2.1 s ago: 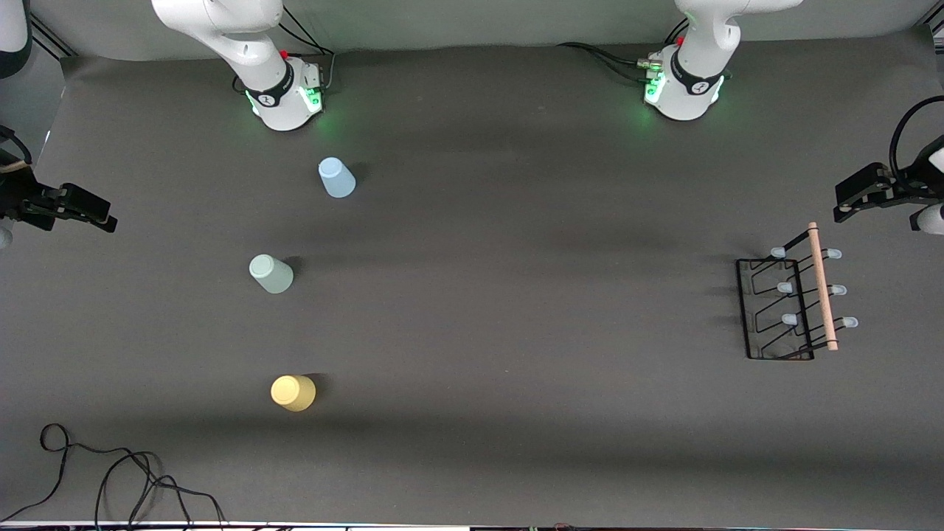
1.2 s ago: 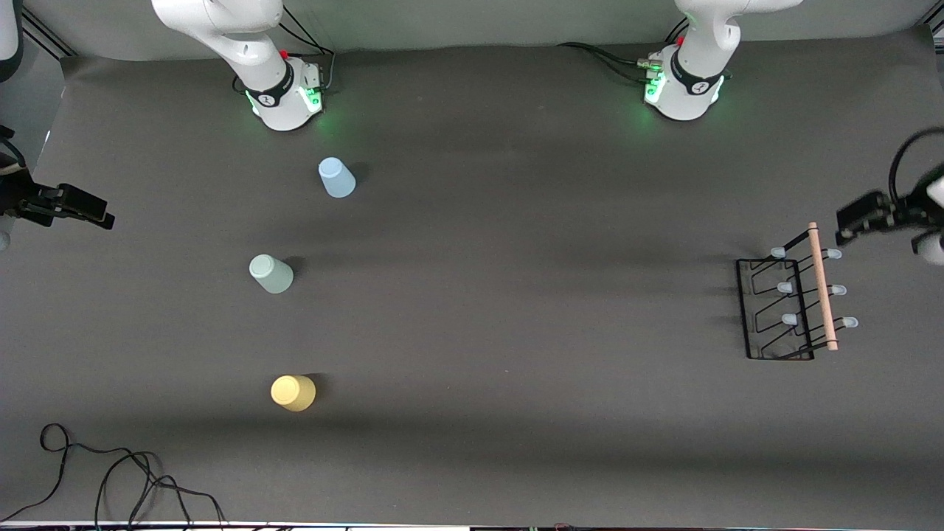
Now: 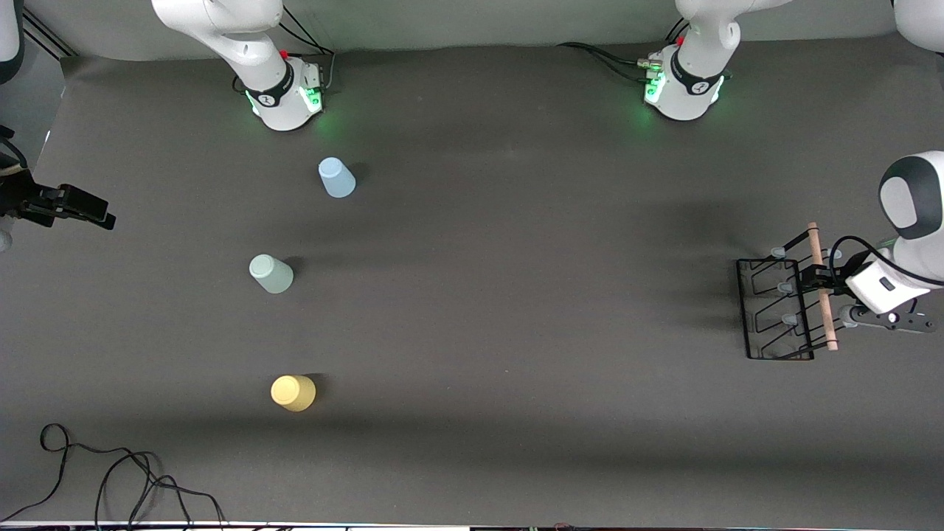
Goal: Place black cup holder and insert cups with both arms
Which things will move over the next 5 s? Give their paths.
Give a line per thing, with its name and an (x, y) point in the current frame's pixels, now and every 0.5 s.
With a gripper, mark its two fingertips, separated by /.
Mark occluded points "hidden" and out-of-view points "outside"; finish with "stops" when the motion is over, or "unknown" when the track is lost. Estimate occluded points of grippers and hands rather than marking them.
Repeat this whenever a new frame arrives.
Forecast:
black wire cup holder with wooden handle: (789, 299) (787, 293) (768, 285) (662, 266) (557, 248) (487, 246) (445, 237) stops
robot's left gripper: (804, 286)/(835, 290) (818, 287)/(827, 288) (789, 269)/(799, 271) (655, 252)/(664, 254) (553, 226)/(562, 226) (477, 224)/(484, 224) (432, 216)/(440, 216) (423, 217)/(442, 218) (439, 227)/(488, 227) (555, 268)/(611, 267) (644, 260)/(703, 260)
robot's right gripper: (55, 222)/(111, 224) (55, 222)/(111, 224) (55, 222)/(111, 224) (57, 220)/(112, 222) (57, 219)/(113, 222) (57, 219)/(113, 222) (59, 218)/(114, 220) (100, 225)/(149, 226) (162, 244)/(205, 244) (211, 249)/(248, 250) (233, 261)/(268, 262)

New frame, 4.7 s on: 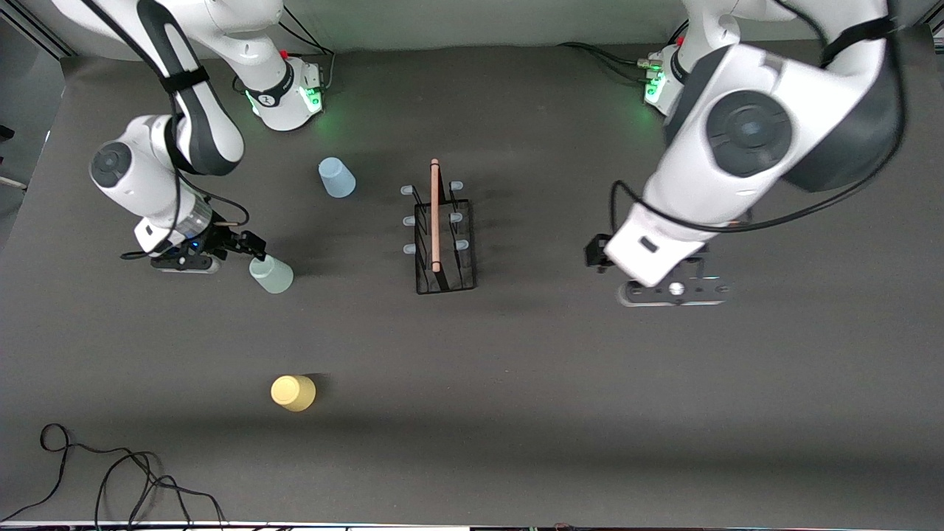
pale green cup: (271, 273) (271, 273) (267, 270) (262, 267) (322, 231) (383, 195) (402, 188) (411, 204) stops
robot's left gripper: (601, 267)/(658, 265) (690, 253)/(751, 257) (750, 249)/(811, 258) (782, 247)/(847, 255) (800, 251)/(860, 254) (800, 248)/(859, 251) (801, 234)/(862, 237) (811, 217)/(875, 220) (811, 217)/(874, 220) (807, 219)/(870, 222) (804, 219)/(866, 222)
robot's right gripper: (225, 255)/(261, 256) (237, 262)/(272, 265) (249, 268)/(279, 270) (246, 265)/(271, 266) (288, 224)/(314, 230) (369, 183)/(395, 194) (386, 177)/(411, 187) (388, 181)/(422, 196) (342, 202)/(381, 216) (266, 285)/(306, 294) (258, 344)/(297, 356)

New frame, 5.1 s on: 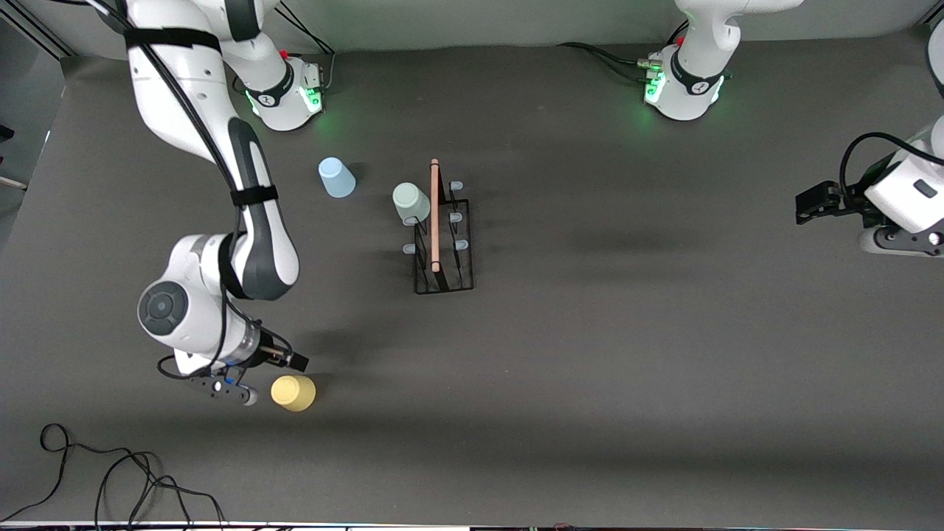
yellow cup: (293, 392) (293, 392) (294, 392) (302, 386) (347, 328) (396, 268) (409, 255) stops
robot's left gripper: (801, 218)/(863, 222) (793, 218)/(854, 222) (793, 218)/(855, 222) (795, 220)/(856, 224) (796, 220)/(857, 224) (796, 220)/(857, 224) (793, 220)/(854, 224) (788, 223)/(849, 227) (774, 231)/(834, 233) (770, 239)/(830, 241) (783, 240)/(846, 242)
robot's right gripper: (262, 352)/(300, 364) (267, 373)/(303, 385) (273, 383)/(308, 394) (279, 388)/(305, 396) (332, 324)/(360, 334) (381, 250)/(408, 261) (387, 244)/(413, 255) (366, 239)/(403, 257) (227, 221)/(274, 233) (93, 208)/(148, 210) (102, 218)/(159, 220)

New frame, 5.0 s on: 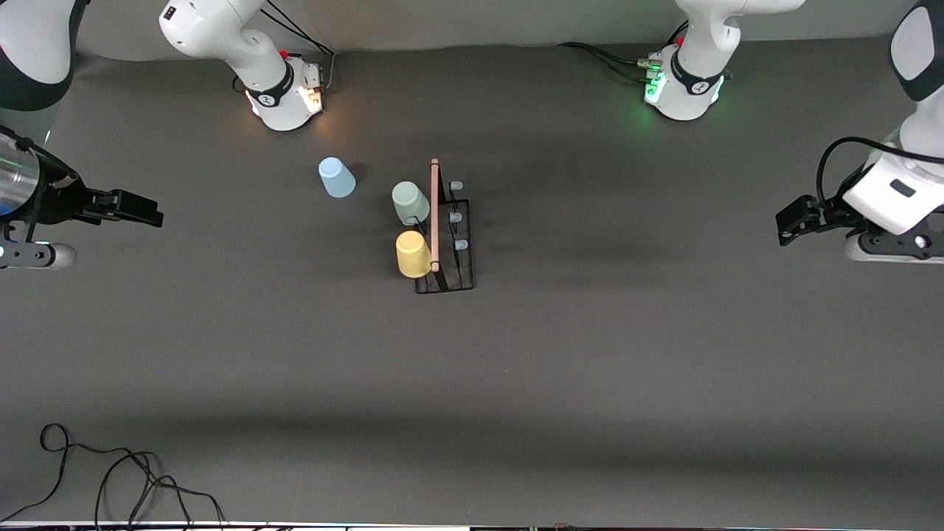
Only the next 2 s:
robot's left gripper: (784, 240)/(847, 242) (797, 236)/(861, 238) (808, 231)/(872, 231) stops
robot's right gripper: (103, 218)/(159, 220) (104, 228)/(162, 228) (84, 226)/(146, 222) (97, 229)/(157, 224) (96, 230)/(156, 225)

